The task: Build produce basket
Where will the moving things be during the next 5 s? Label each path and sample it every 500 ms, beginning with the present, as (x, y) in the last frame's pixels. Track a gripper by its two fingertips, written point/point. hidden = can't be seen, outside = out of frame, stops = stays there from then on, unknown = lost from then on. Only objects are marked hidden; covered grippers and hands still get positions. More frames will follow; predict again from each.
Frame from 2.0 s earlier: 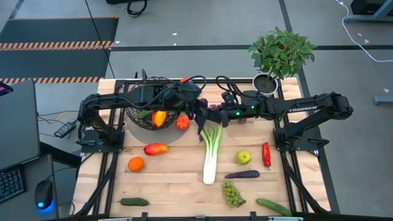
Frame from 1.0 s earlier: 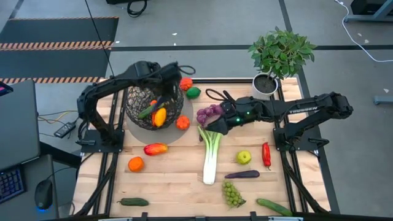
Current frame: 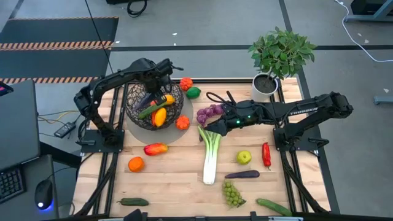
red chili pepper: (266, 155) (266, 155) (266, 155) (266, 155) (266, 155) (266, 155) (266, 155) (266, 155) (263, 156) (252, 140) (239, 121)
robot's left gripper: (154, 92)/(157, 97) (153, 92)/(159, 101) (168, 101)/(175, 110) (192, 93)/(199, 102) (200, 99)/(206, 108) (200, 103)/(206, 111) (200, 105)/(207, 113) (200, 105)/(207, 113) (200, 102)/(206, 110) (202, 91)/(209, 97) (210, 85)/(215, 90)
robot's right gripper: (204, 128)/(208, 125) (210, 138)/(214, 135) (241, 159)/(245, 154) (258, 158)/(266, 156) (267, 160)/(275, 158) (263, 161)/(274, 159) (262, 157)/(272, 156) (261, 160)/(269, 160) (260, 163)/(264, 162) (250, 153)/(253, 152) (235, 127)/(237, 125)

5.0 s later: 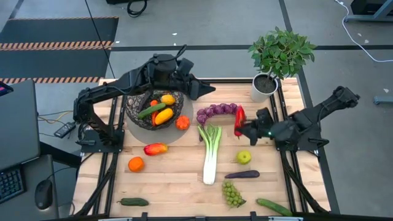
red chili pepper: (239, 121) (229, 108) (219, 101) (214, 102) (213, 103) (213, 104) (209, 103) (193, 102) (176, 100) (156, 99) (155, 116)
robot's left gripper: (210, 85)/(215, 90) (212, 90)/(218, 94) (213, 99)/(220, 104) (210, 98)/(218, 103) (210, 98)/(217, 103) (212, 96)/(219, 101) (215, 98)/(217, 99) (208, 97)/(210, 99) (179, 95)/(181, 97) (160, 95)/(163, 97) (156, 101)/(162, 108)
robot's right gripper: (235, 127)/(237, 125) (223, 112)/(225, 110) (212, 106)/(213, 104) (208, 108)/(209, 106) (208, 110)/(208, 109) (208, 111)/(208, 109) (207, 112)/(208, 110) (206, 121)/(208, 118) (207, 134)/(210, 130) (211, 141)/(214, 138) (212, 142)/(215, 139)

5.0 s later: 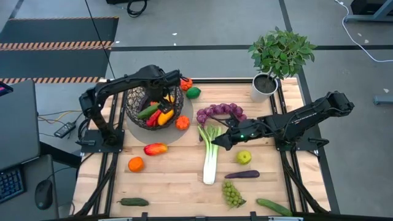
green pear: (244, 157) (244, 157) (244, 157) (244, 157) (244, 157) (244, 157) (242, 157) (241, 158) (239, 154) (232, 141) (225, 125)
robot's left gripper: (156, 101)/(162, 108) (176, 98)/(184, 106) (196, 110)/(203, 117) (204, 125)/(211, 132) (207, 127)/(213, 134) (207, 127)/(213, 134) (207, 126)/(213, 133) (206, 126)/(213, 133) (207, 124)/(212, 132) (212, 112)/(216, 122) (217, 106)/(218, 123)
robot's right gripper: (212, 142)/(215, 139) (228, 159)/(232, 156) (237, 160)/(241, 156) (248, 158)/(251, 153) (248, 161)/(250, 155) (245, 162)/(245, 152) (243, 161)/(247, 147) (241, 166)/(244, 152) (237, 163)/(242, 151) (226, 135)/(232, 131) (223, 112)/(227, 113)

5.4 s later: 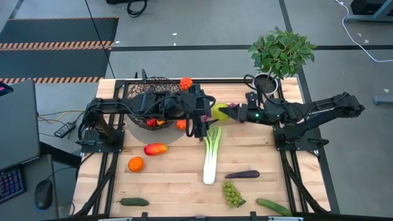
green pear: (220, 112) (218, 112) (216, 112) (212, 112) (193, 106) (168, 98) (166, 95) (162, 94) (159, 99) (156, 104) (156, 103)
robot's left gripper: (215, 100)/(218, 119) (215, 100)/(219, 119) (214, 101)/(217, 119) (212, 103)/(214, 119) (186, 95)/(189, 109) (164, 80)/(170, 93) (159, 77)/(167, 89) (156, 84)/(163, 95) (153, 97)/(160, 108) stops
robot's right gripper: (219, 108)/(221, 110) (217, 107)/(216, 110) (215, 108)/(213, 110) (213, 110)/(213, 111) (213, 116)/(214, 116) (213, 123)/(214, 124) (214, 127)/(215, 127) stops

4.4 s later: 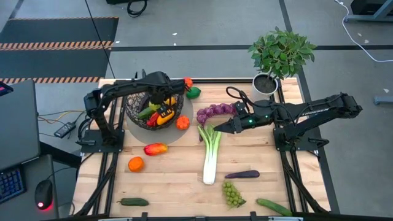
green pear: (156, 104) (156, 103) (156, 103) (157, 105) (167, 108) (172, 109) (174, 109) (174, 108) stops
robot's left gripper: (153, 98)/(159, 109) (153, 96)/(159, 107) (154, 94)/(158, 106) (157, 97)/(158, 110) (163, 99)/(167, 111) (169, 108)/(174, 119) (174, 105)/(179, 116) (172, 100)/(175, 113) (168, 85)/(171, 101) (164, 84)/(170, 99) (177, 101)/(186, 111)
robot's right gripper: (214, 129)/(216, 128) (214, 129)/(216, 128) (214, 130)/(216, 129) (215, 134)/(218, 131) (215, 133)/(220, 128) (215, 129)/(219, 125) (213, 121)/(218, 118) (200, 111)/(206, 110) (191, 107)/(196, 109) (202, 117)/(209, 115) (231, 140)/(240, 135)

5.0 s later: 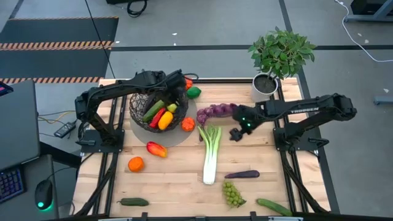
robot's left gripper: (177, 101)/(186, 111) (214, 109)/(218, 117) (202, 134)/(209, 143) (162, 145)/(165, 162) (158, 144)/(152, 159) (162, 143)/(156, 159) (158, 143)/(154, 159) (159, 142)/(157, 157) (160, 143)/(157, 156) (164, 147)/(163, 154) (159, 147)/(157, 159)
robot's right gripper: (231, 140)/(240, 135) (254, 159)/(260, 149) (260, 168)/(265, 157) (263, 171)/(268, 159) (260, 168)/(266, 157) stops

